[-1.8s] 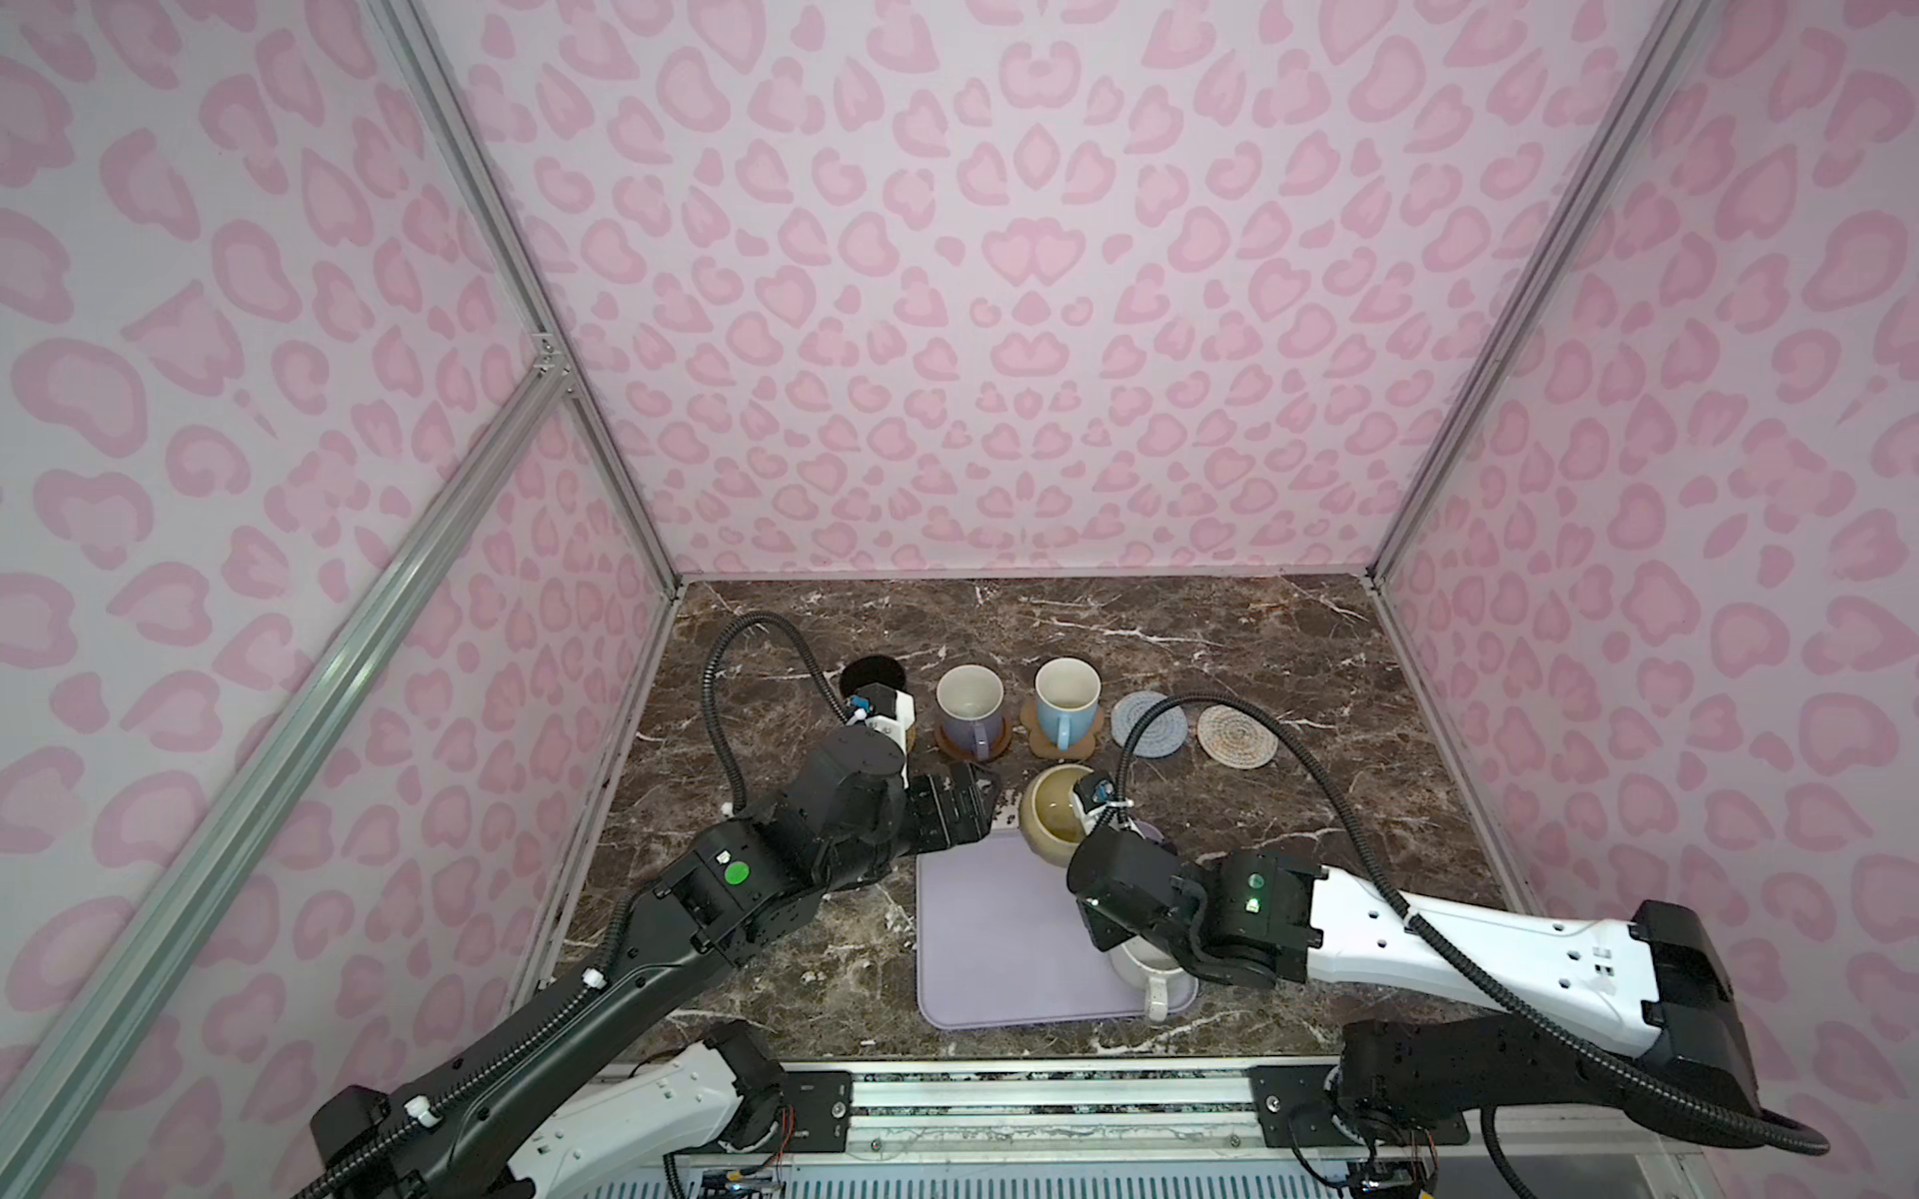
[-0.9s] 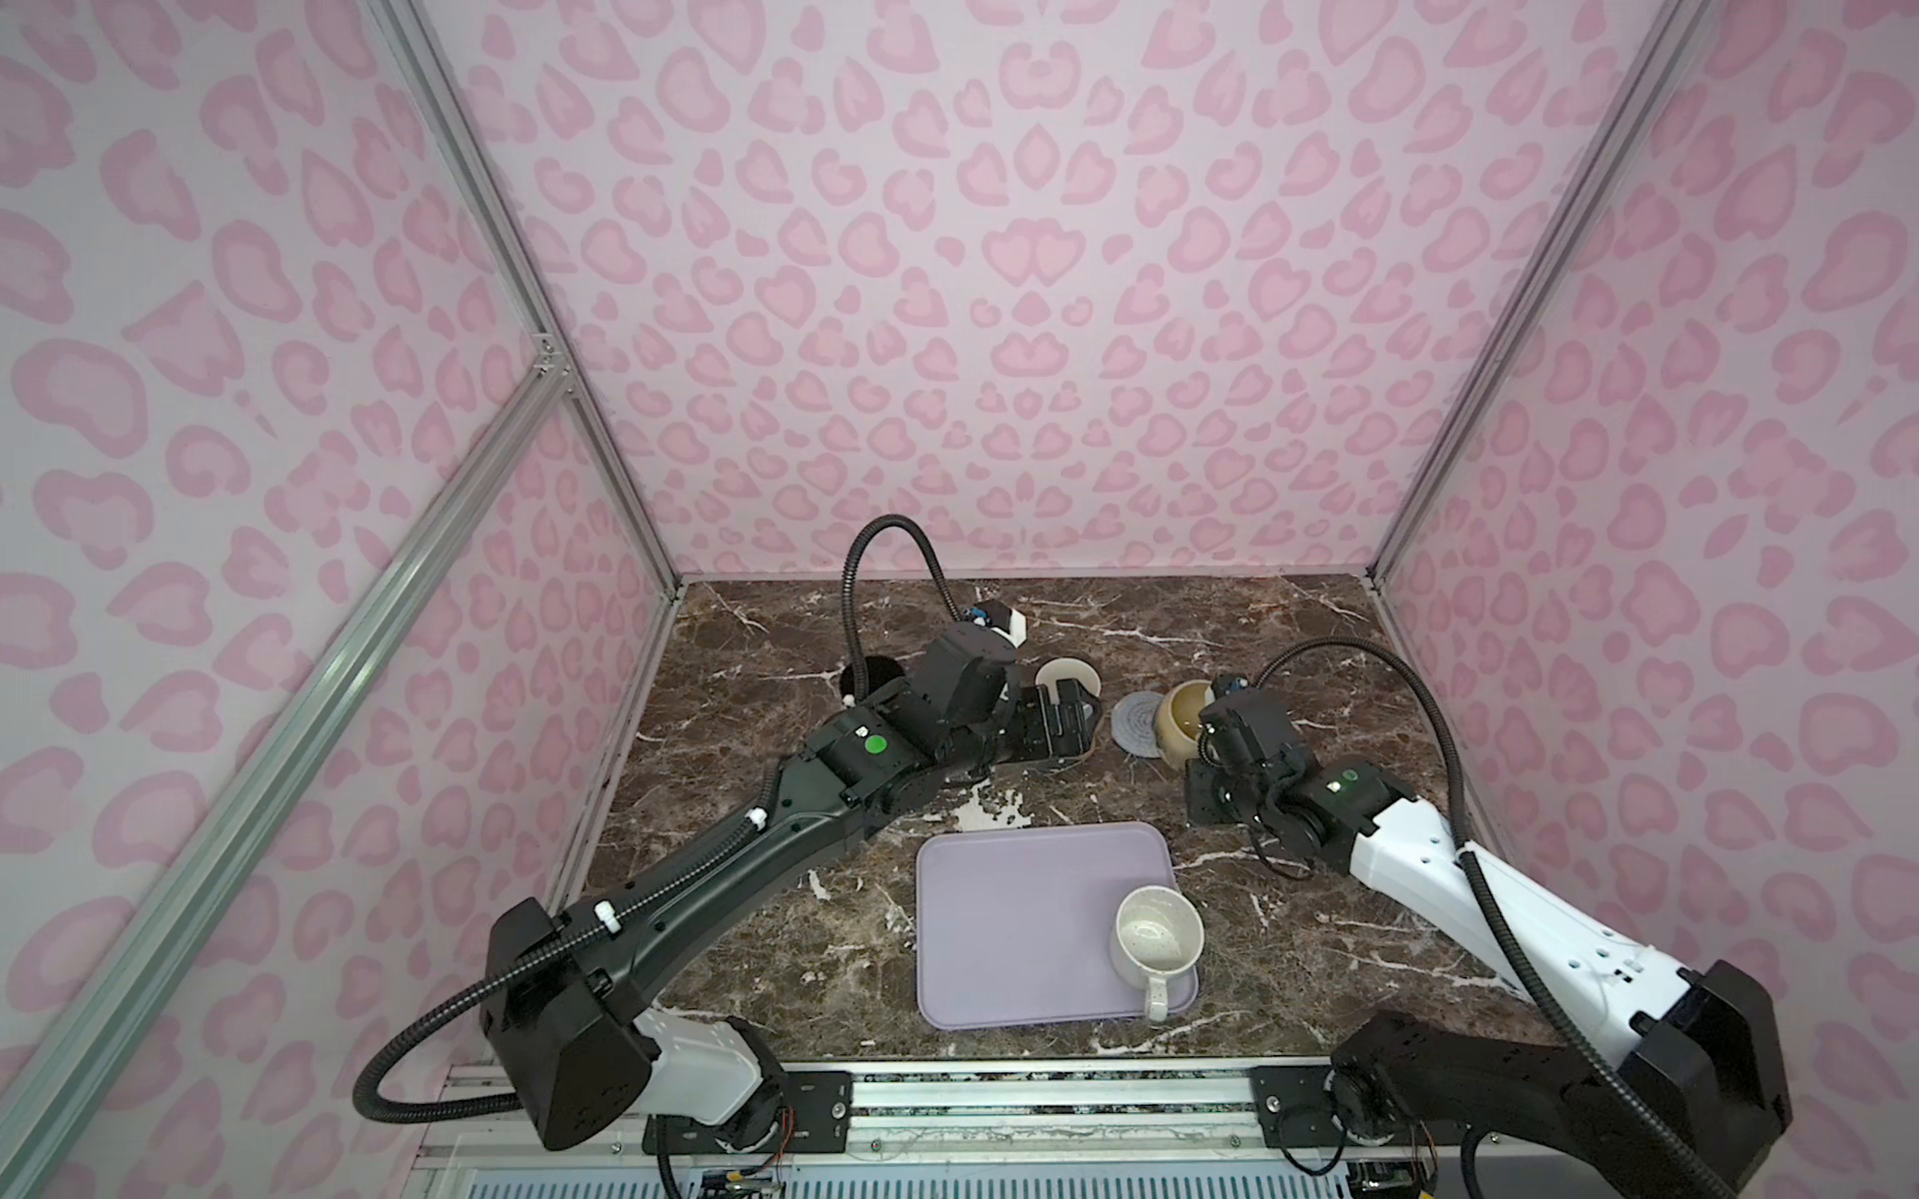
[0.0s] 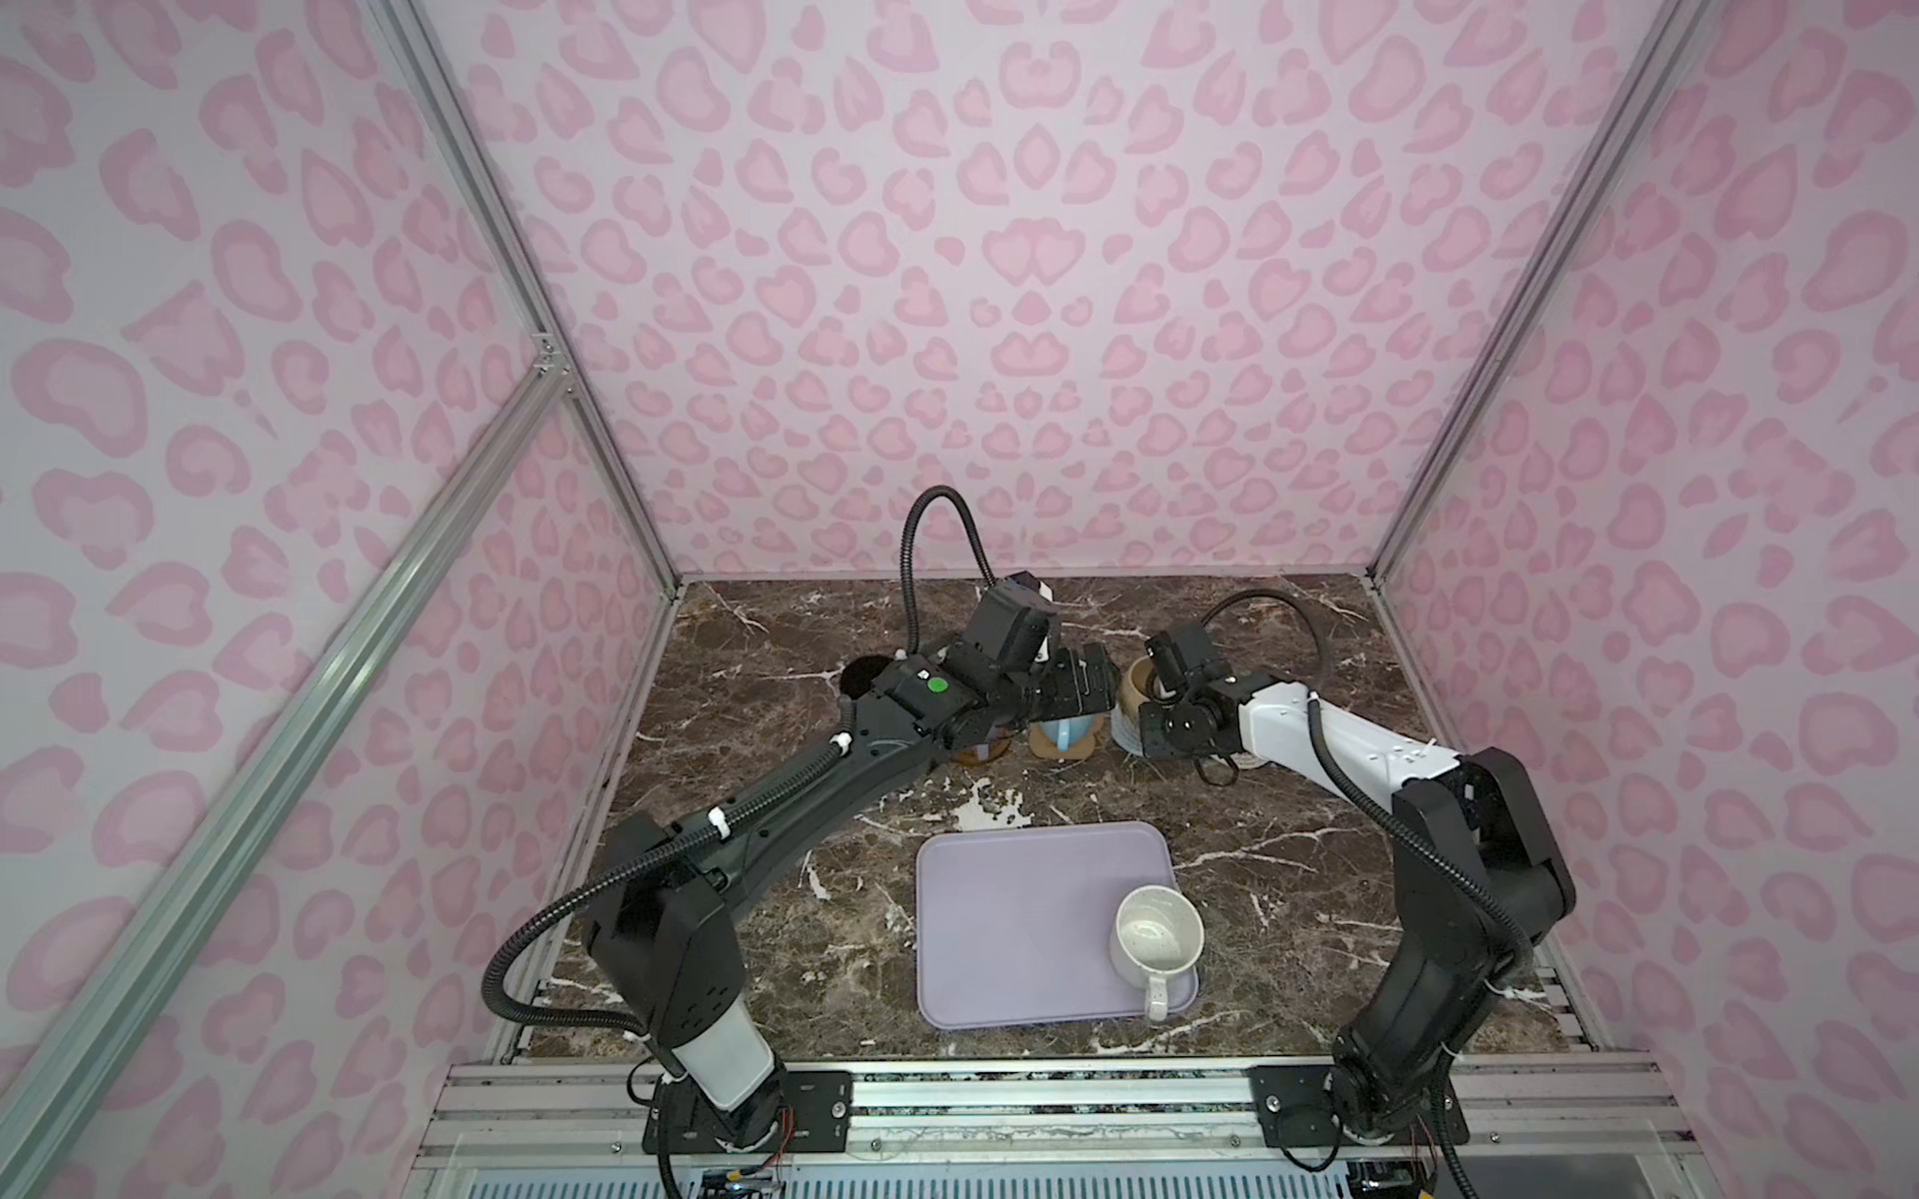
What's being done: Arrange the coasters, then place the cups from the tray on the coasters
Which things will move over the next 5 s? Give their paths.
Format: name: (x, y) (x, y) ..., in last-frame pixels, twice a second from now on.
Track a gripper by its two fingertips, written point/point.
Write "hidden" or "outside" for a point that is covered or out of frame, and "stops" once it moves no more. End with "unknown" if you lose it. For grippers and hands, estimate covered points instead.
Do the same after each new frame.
robot's left gripper: (1049, 685)/(1118, 671) (1049, 686)/(1116, 670) (1047, 689)/(1114, 673) (1045, 695)/(1112, 679) (1043, 697)/(1110, 681) (1034, 694)/(1101, 680) (1004, 734)/(1072, 727) (992, 786)/(1059, 781) (1004, 816)/(1070, 813) (1003, 836)/(1071, 833) (1012, 839)/(1079, 833)
robot's right gripper: (1160, 737)/(1171, 737) (1160, 736)/(1171, 735) (1158, 735)/(1168, 734) (1158, 735)/(1169, 735) (1155, 736)/(1180, 734) (1150, 724)/(1224, 722) (1188, 767)/(1265, 770) (1163, 901)/(1237, 883) (1149, 977)/(1222, 947) (1142, 986)/(1199, 965) (1163, 961)/(1196, 953)

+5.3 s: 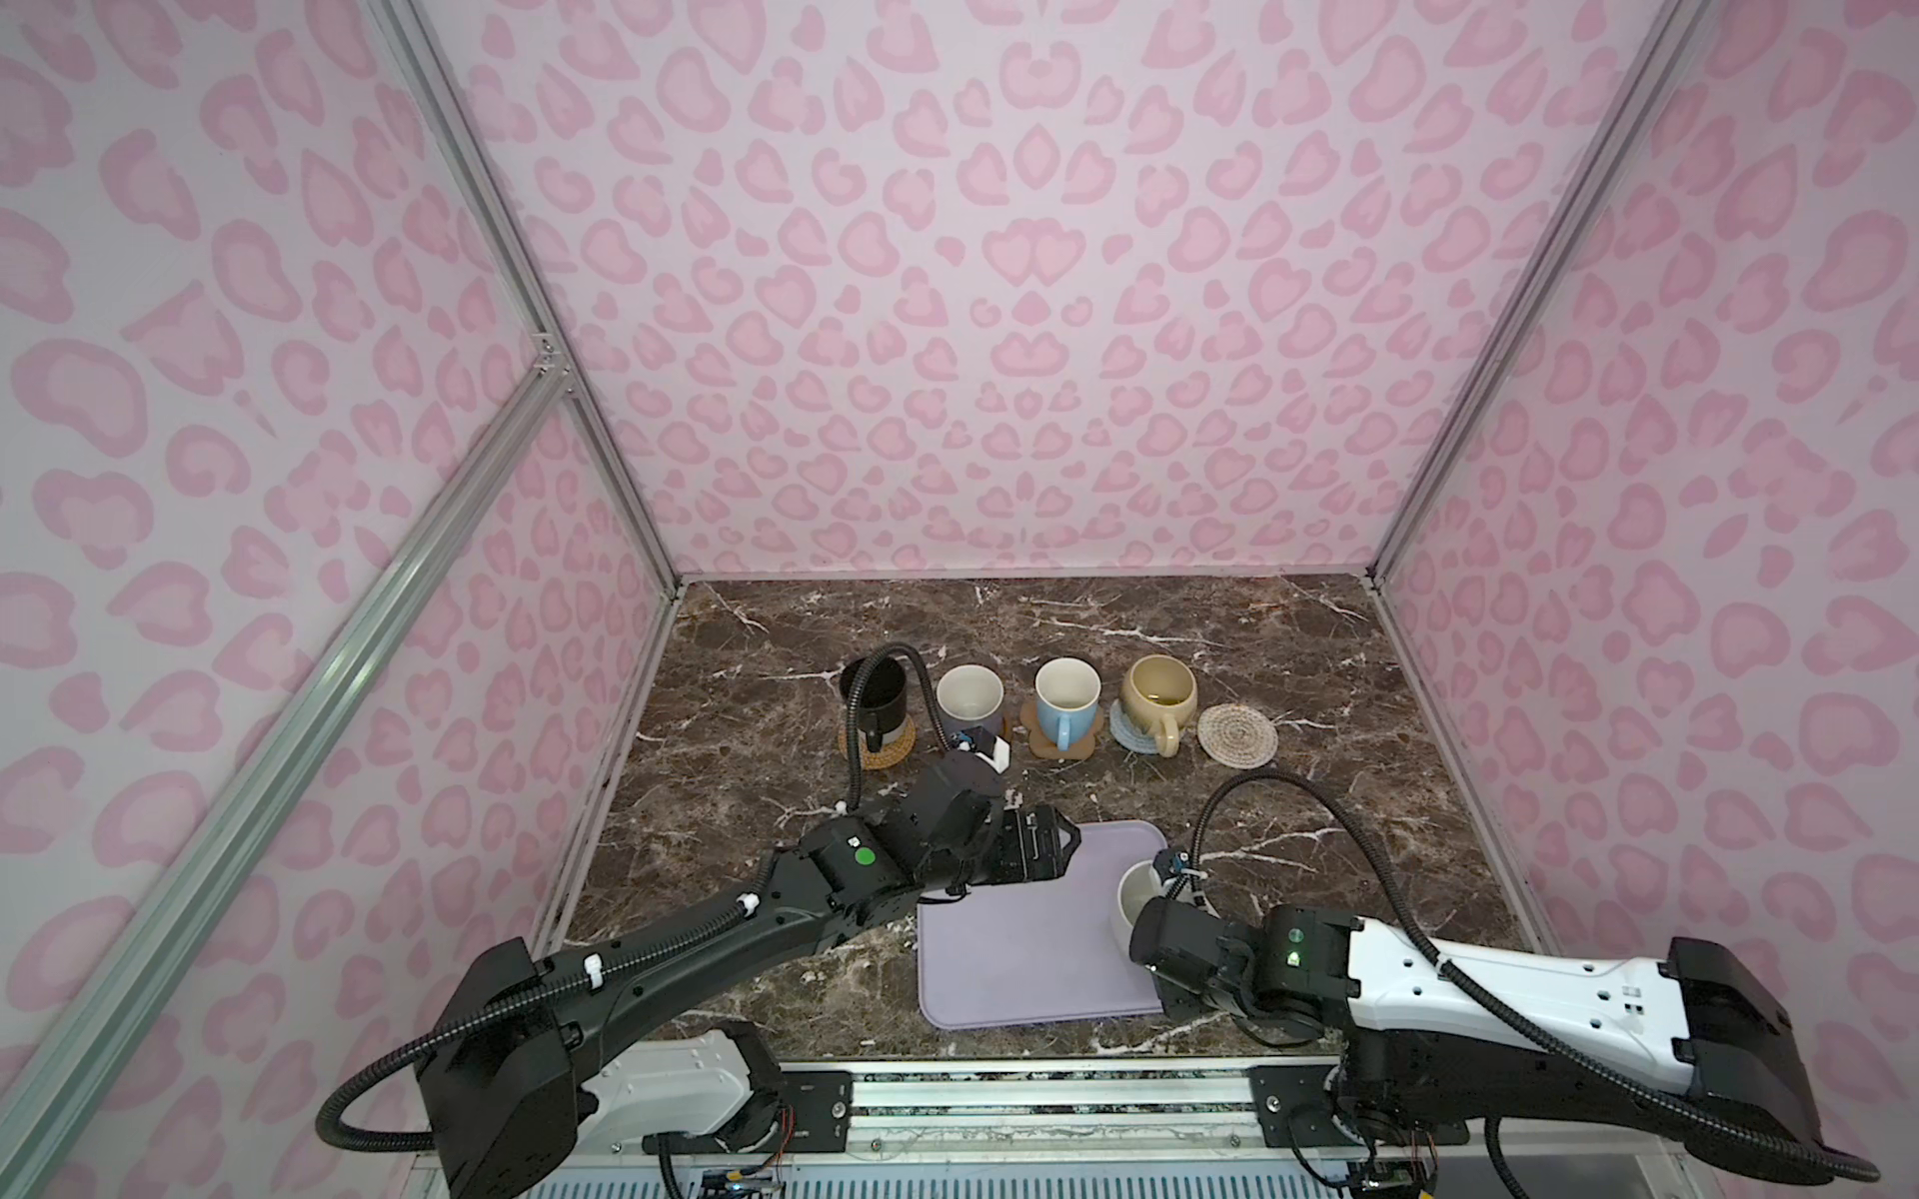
white mug: (1157, 917) (1154, 910) (1150, 902) (1153, 880) (1166, 845) (1204, 799) (1235, 764) (1251, 737) (1258, 716) (1250, 709) (1249, 702)
robot's left gripper: (1014, 841)/(1080, 833) (1004, 830)/(1068, 818) (1006, 836)/(1070, 822) (1011, 834)/(1073, 821) (1020, 813)/(1082, 801) (1046, 780)/(1111, 771) (1073, 751)/(1142, 745) (1099, 696)/(1168, 689) (1105, 694)/(1174, 688) stops
robot's right gripper: (1161, 967)/(1184, 961) (1161, 961)/(1175, 956) (1157, 954)/(1171, 950) (1157, 932)/(1171, 928) (1170, 894)/(1184, 890) (1214, 844)/(1229, 843) (1241, 807)/(1256, 807) (1254, 762)/(1267, 764) (1249, 747)/(1262, 748) stops

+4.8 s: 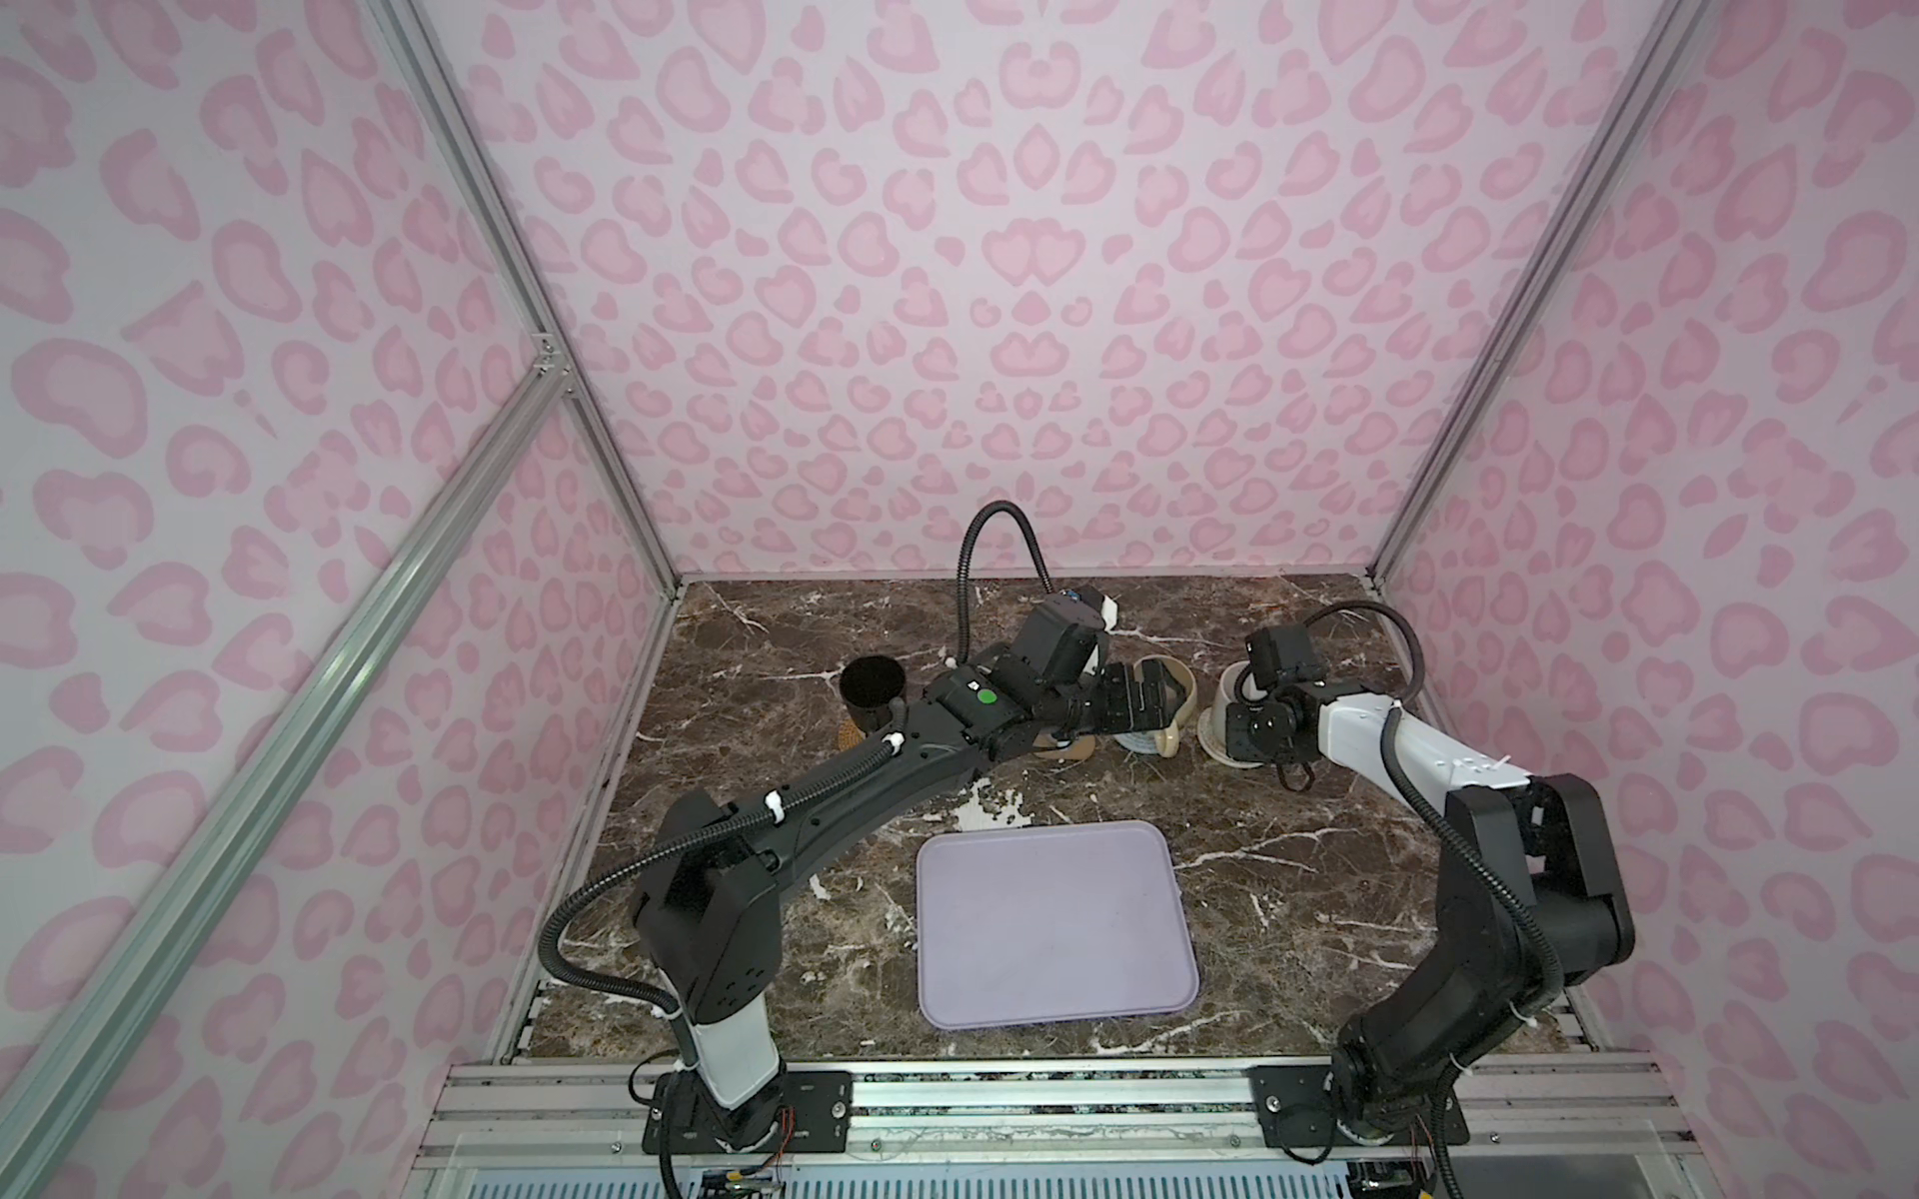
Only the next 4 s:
robot's left gripper: (1118, 700)/(1185, 691) (1114, 705)/(1180, 695) (1106, 702)/(1172, 692) (1079, 702)/(1146, 691) (875, 718)/(947, 695) (703, 793)/(766, 750) (673, 790)/(742, 752) (716, 749)/(785, 729) unknown
robot's right gripper: (1247, 742)/(1260, 743) (1244, 735)/(1256, 735) (1246, 735)/(1259, 736) (1233, 745)/(1285, 747) (1242, 727)/(1322, 738) (1253, 735)/(1329, 741) (1268, 742)/(1342, 747) (1270, 725)/(1348, 734) unknown

